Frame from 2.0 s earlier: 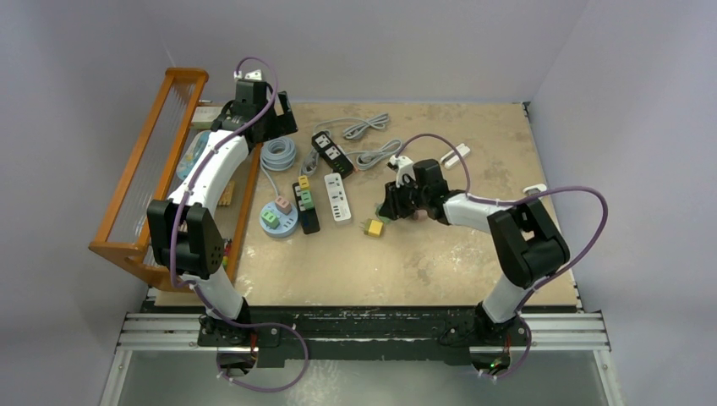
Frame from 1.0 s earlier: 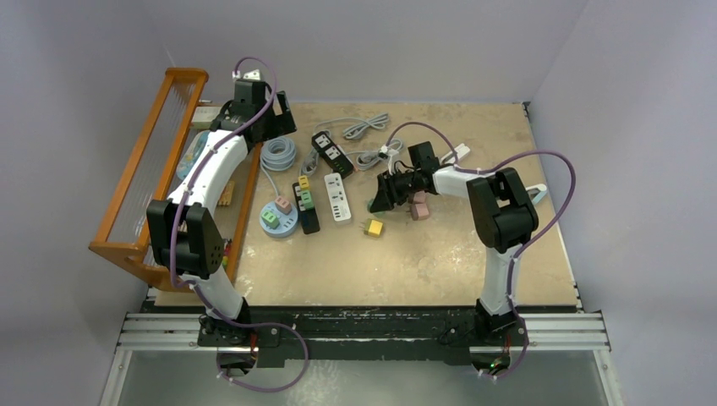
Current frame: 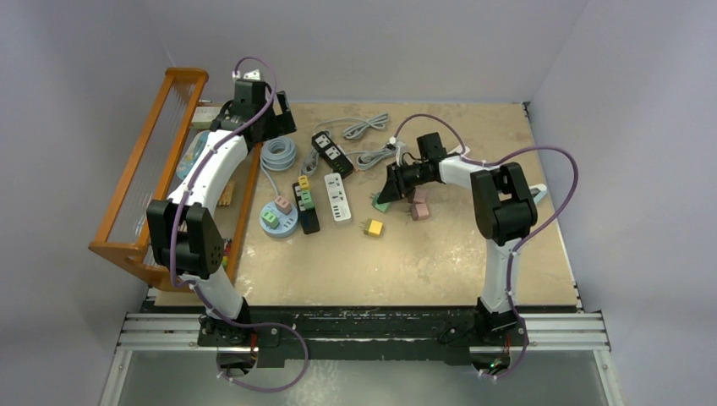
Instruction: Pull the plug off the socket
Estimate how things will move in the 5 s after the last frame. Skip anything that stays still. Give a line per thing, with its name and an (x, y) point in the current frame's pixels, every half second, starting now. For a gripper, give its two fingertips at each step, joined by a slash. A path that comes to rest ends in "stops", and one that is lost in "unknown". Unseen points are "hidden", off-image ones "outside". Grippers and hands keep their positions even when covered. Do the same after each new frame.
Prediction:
green plug adapter: (380, 203) (384, 197) (389, 190) (393, 187) (381, 195) (369, 194) (369, 194) (364, 189) (418, 151) (420, 163) (421, 174)
robot's right gripper: (378, 202)/(381, 199) (375, 204)/(378, 202) (377, 195)/(382, 191) (387, 187)/(393, 184) (376, 198)/(380, 195) (363, 189)/(380, 173) (363, 187)/(380, 172) (362, 196)/(366, 193) (415, 161)/(420, 158) (420, 169)/(424, 165) (422, 183)/(426, 179)

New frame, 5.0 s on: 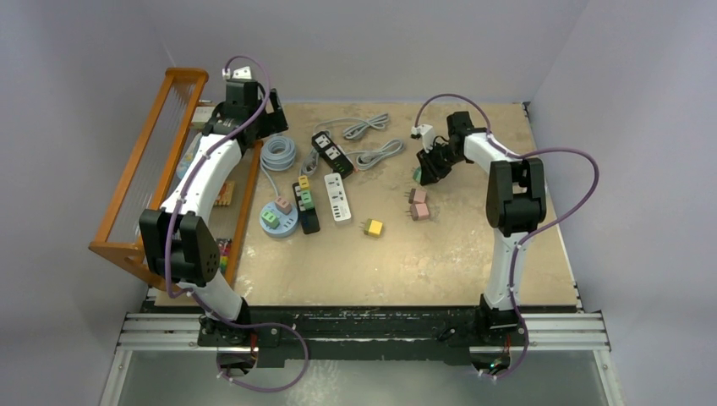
green plug adapter: (421, 175) (423, 173) (423, 173) (420, 173) (405, 168) (401, 171) (401, 173) (401, 173) (399, 167) (389, 173) (379, 188)
robot's right gripper: (422, 183)/(426, 179) (420, 175)/(434, 161) (421, 167)/(430, 158) (419, 169)/(422, 166) (404, 161)/(405, 158) (397, 179)/(401, 167) (402, 160)/(413, 143) (403, 184)/(410, 163) (400, 169)/(401, 165) (391, 176)/(390, 172) (384, 191)/(384, 183)

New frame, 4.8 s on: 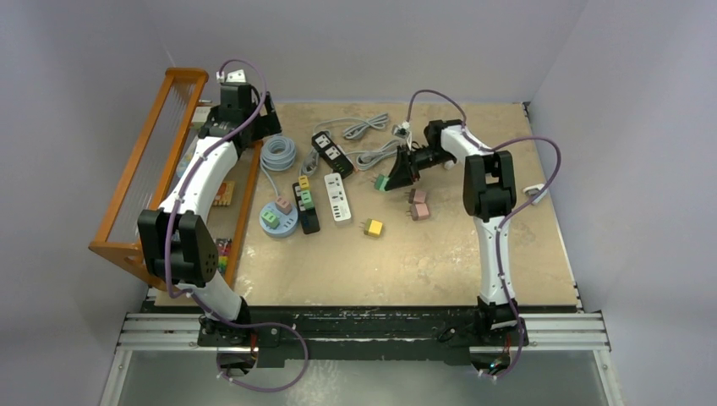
green plug adapter: (382, 182) (374, 200) stops
green plug adapter: (306, 199) (306, 199) (306, 199) (306, 199) (306, 199) (308, 199) (320, 192) (325, 176) (323, 164) (321, 158) (318, 156)
yellow plug adapter: (304, 182) (304, 182) (304, 182) hidden hidden (299, 184) (310, 178) (315, 161) (312, 148) (307, 142) (305, 140)
black power strip: (306, 207) (306, 207) (306, 207) (306, 207) (306, 207) (307, 208) (316, 203) (320, 188) (319, 177) (316, 171) (315, 169)
round blue socket: (279, 219) (279, 219) (279, 219) (279, 219) (279, 219) (279, 219) (289, 215) (298, 210) stops
light green plug adapter: (270, 219) (270, 219) (270, 219) (270, 219) (270, 219) (271, 220) hidden (294, 210) stops
pink plug adapter: (282, 204) (282, 204) (282, 204) (282, 204) (282, 204) hidden hidden hidden (298, 194) stops
bundled grey power cord: (310, 163) (310, 163) (310, 163) hidden hidden (299, 164) (303, 156) (308, 144) (301, 145) hidden hidden
robot's left gripper: (242, 135)/(275, 125) (241, 135)/(274, 125) (237, 134)/(270, 124) (223, 149)/(257, 136) (237, 190)/(267, 174) (263, 210)/(292, 196) (272, 215)/(298, 199) (285, 200)/(311, 186) (286, 191)/(312, 177) (289, 174)/(315, 160) (297, 172)/(314, 160)
robot's right gripper: (385, 187)/(384, 184) (384, 174)/(392, 164) (366, 138)/(392, 120) (295, 190)/(315, 170) (300, 195)/(314, 184) (304, 194)/(308, 191) (316, 189)/(321, 187) (319, 169)/(324, 168) (314, 156)/(319, 155) (311, 148)/(316, 147) (308, 148)/(313, 147)

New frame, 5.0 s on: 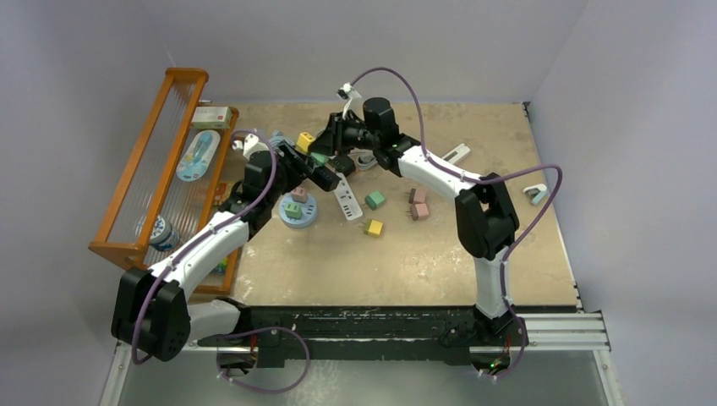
green plug adapter: (318, 156) (313, 151) (313, 153) (341, 140) (367, 146) (382, 158) (384, 167) (392, 170) (392, 175) (380, 174) (368, 182)
yellow plug adapter: (305, 140) (303, 132) (306, 133) (276, 139) (265, 142) stops
black power strip: (315, 169) (305, 163) (306, 163) (272, 163) (258, 164) stops
bundled grey power cord: hidden hidden hidden (289, 153) (283, 161) (277, 168) stops
robot's left gripper: (298, 171)/(313, 159) (292, 156)/(297, 150) (290, 153)/(296, 147) (270, 151)/(276, 145) (246, 157)/(253, 151) stops
robot's right gripper: (308, 148)/(313, 146) (305, 144)/(309, 142) (310, 143)/(315, 140) (332, 140)/(336, 138) (352, 138)/(357, 135) (377, 153)/(382, 152) (378, 159)/(383, 158) (388, 162)/(393, 162) (388, 168)/(393, 169) (377, 163)/(382, 164) (357, 177)/(372, 177)

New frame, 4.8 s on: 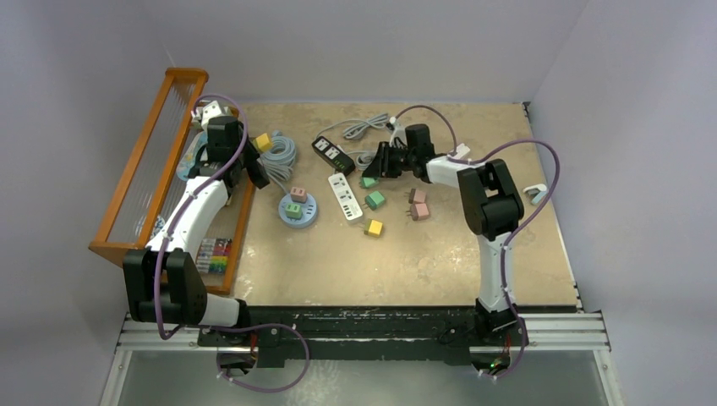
yellow plug adapter: (262, 142) (266, 142) (286, 137) (295, 139) (302, 141) (301, 141) (324, 127) (357, 136) (380, 205) (378, 246) (376, 248)
black power strip: (253, 164) (255, 163) (272, 160) (280, 160) (286, 162) (288, 164) (279, 168) (267, 169) (268, 163) (273, 164) (266, 183)
bundled grey power cord: (277, 168) (278, 168) (285, 169) (291, 169) (296, 169) (300, 162) (298, 160) (291, 165) (285, 171) stops
robot's left gripper: (244, 153)/(252, 148) (245, 153)/(254, 148) (267, 147)/(275, 143) (279, 148)/(288, 145) (282, 149)/(291, 146) (282, 150)/(291, 147) (290, 153)/(298, 151) (259, 160)/(268, 156) (261, 149)/(269, 145) (263, 147)/(277, 139) (254, 157)/(277, 145)
robot's right gripper: (364, 174)/(369, 174) (362, 169)/(381, 167) (335, 110)/(350, 102) (306, 138)/(318, 137) (301, 135)/(310, 134) (296, 148)/(299, 148) (311, 148)/(315, 148) (360, 128)/(363, 127) (381, 213)/(385, 213) (376, 253)/(380, 253) (370, 253)/(374, 255)

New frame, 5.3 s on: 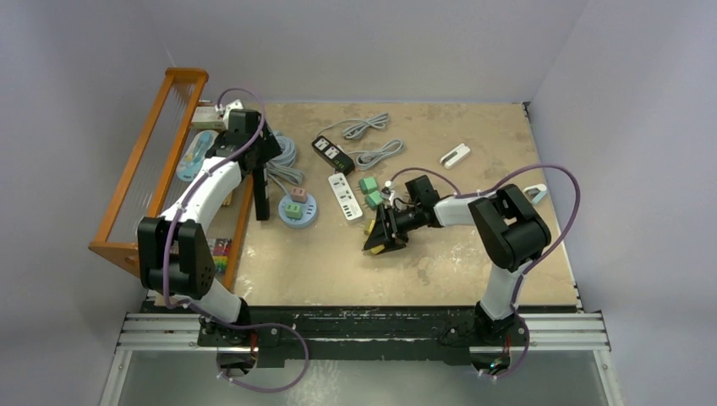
black power strip: (260, 194) (252, 202) (252, 203) (252, 203) (253, 203) (253, 203) (255, 205) (265, 207) stops
round blue socket: (298, 210) (298, 210) (298, 210) (298, 210) (298, 210) (298, 210) (301, 204) (318, 174) (314, 171) stops
light green plug adapter: (294, 210) (294, 210) (294, 210) (294, 210) (294, 210) (294, 210) (297, 204) (313, 172) (309, 167) stops
pink plug adapter: (298, 194) (298, 194) (298, 194) (298, 194) (298, 194) (298, 194) hidden (321, 155) (319, 151) stops
bundled grey power cord: (282, 173) (281, 172) (281, 172) (281, 172) (281, 172) (281, 172) (283, 168) (294, 146) (289, 145) stops
robot's left gripper: (251, 162)/(275, 150) (243, 165)/(267, 152) (239, 165)/(263, 151) (239, 172)/(262, 158) (246, 176)/(268, 162) (247, 176)/(269, 161) (250, 176)/(271, 162) (276, 180)/(293, 167) (282, 182)/(292, 166) (290, 173)/(295, 157) (303, 164)/(303, 158)
robot's right gripper: (365, 247)/(375, 251) (378, 231)/(404, 232) (341, 177)/(367, 165) (313, 174)/(329, 155) (302, 196)/(312, 177) (295, 197)/(302, 183) (300, 196)/(302, 190) (314, 157)/(318, 152) (313, 156)/(317, 150) (309, 157)/(313, 152) (307, 158)/(311, 153)

